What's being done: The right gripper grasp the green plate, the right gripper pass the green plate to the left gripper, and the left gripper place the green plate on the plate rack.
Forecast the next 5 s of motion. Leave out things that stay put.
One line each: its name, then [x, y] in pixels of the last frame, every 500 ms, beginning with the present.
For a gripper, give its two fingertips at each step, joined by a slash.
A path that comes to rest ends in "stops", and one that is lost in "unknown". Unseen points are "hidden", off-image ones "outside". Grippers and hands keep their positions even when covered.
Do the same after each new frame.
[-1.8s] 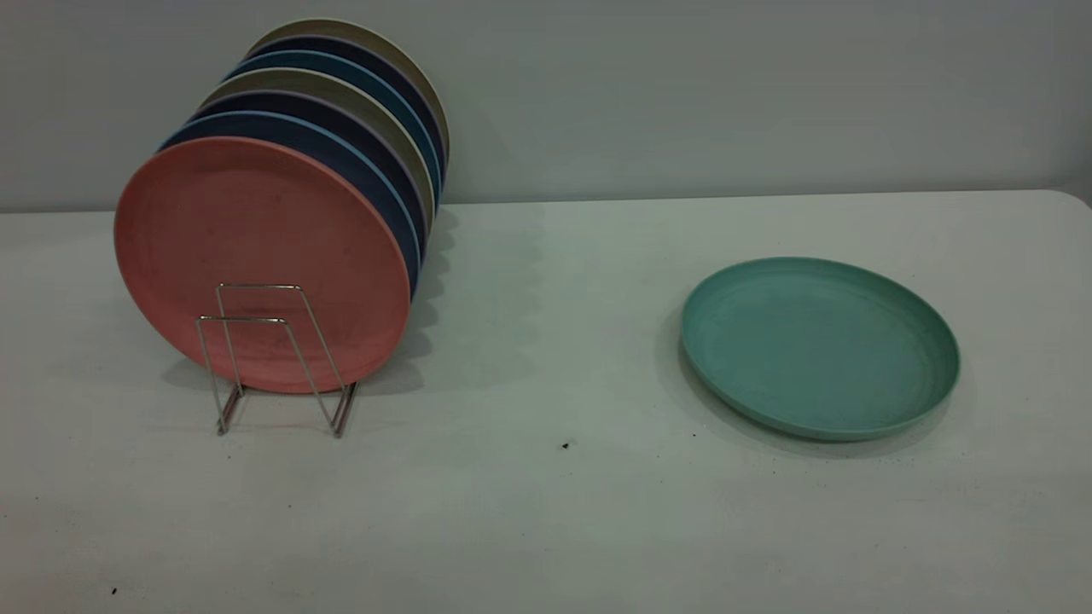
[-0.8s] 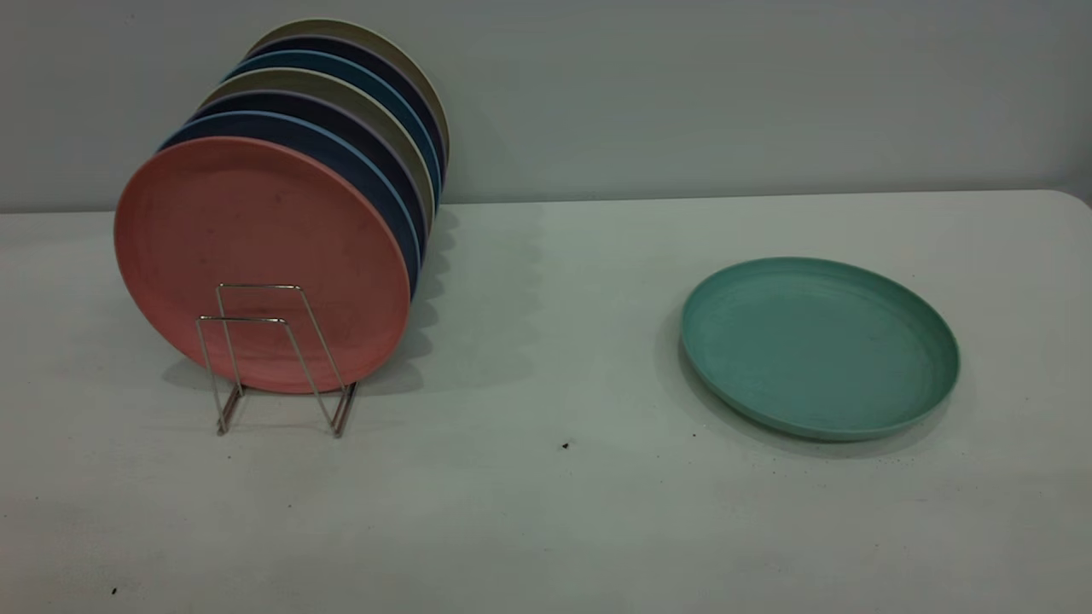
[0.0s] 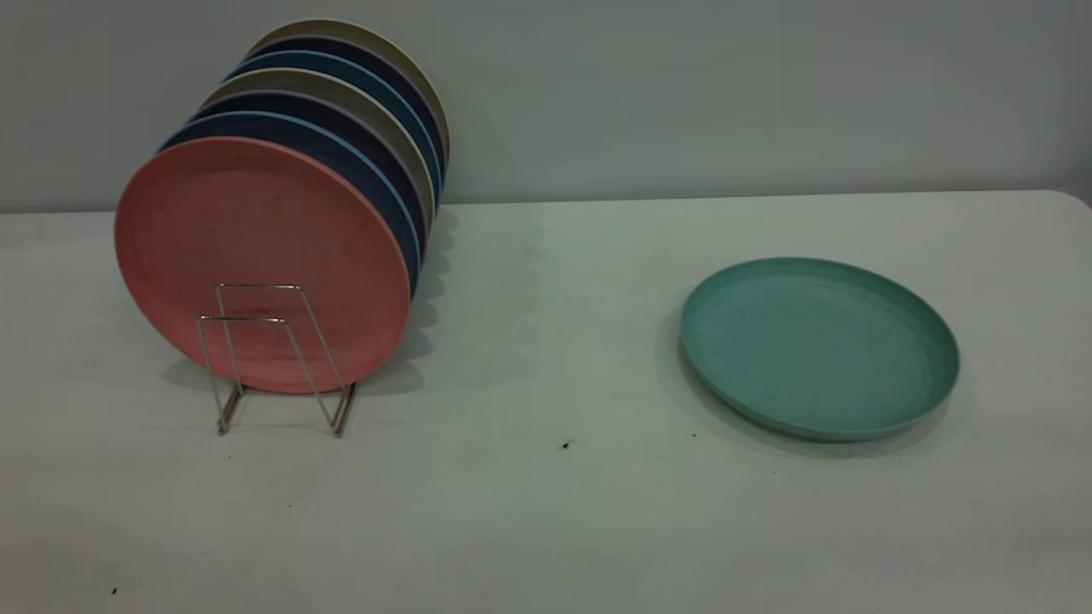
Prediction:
green plate: [821, 348] [821, 348] [821, 348] [821, 348] [821, 348] [787, 337] [717, 325] [639, 315] [600, 314] [560, 267] [439, 199]
robot's left gripper: outside outside [2, 106]/[75, 98] [417, 196]/[477, 187] [482, 240]/[545, 237] [480, 236]/[543, 233] [490, 276]/[554, 267] [490, 278]/[540, 272] [507, 264]/[517, 262] [505, 258]/[515, 259] outside/[304, 1]
robot's right gripper: outside outside [961, 223]/[1036, 244] [954, 309]/[1014, 343] [910, 362]/[952, 401] [894, 381]/[903, 390] [810, 344]/[811, 345] [734, 342]/[735, 343] [714, 322]/[720, 330] [825, 30]/[845, 80] outside/[1025, 33]

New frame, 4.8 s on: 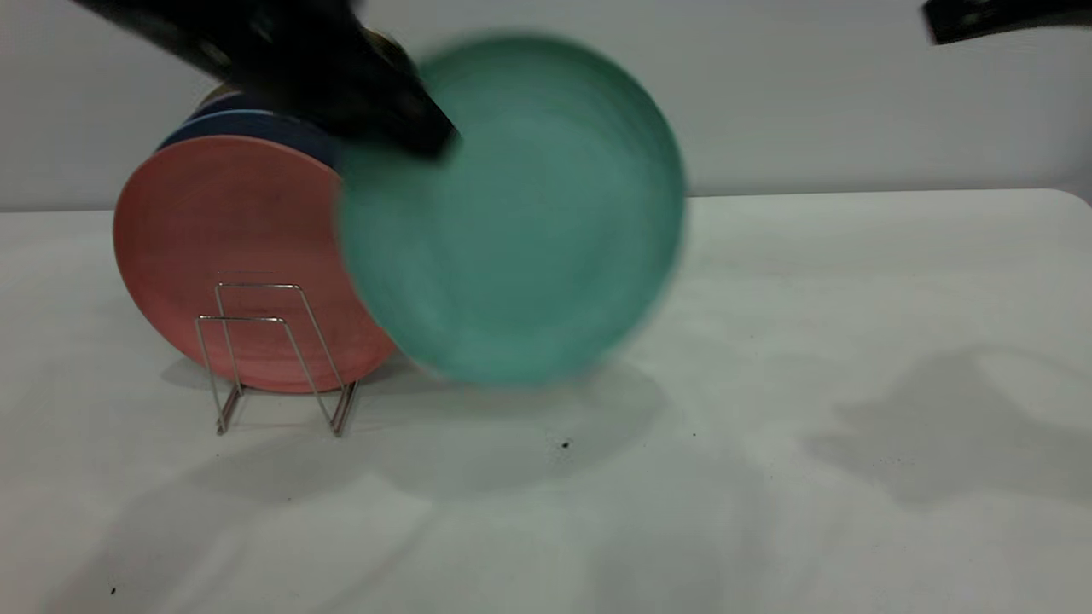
green plate: [512, 208] [359, 189] [206, 170] [139, 157] [145, 150] [153, 166] [183, 218] [210, 265] [230, 300] stops
robot's left gripper: [428, 126]/[436, 129] outside [120, 28]/[118, 41] [105, 40]/[103, 53] [120, 34]/[118, 48] [143, 53]/[140, 67] [176, 108]/[172, 122] [193, 132]/[185, 164] [167, 47]/[171, 103] outside outside
robot's right gripper: outside/[939, 17] outside outside outside outside outside outside outside outside outside outside

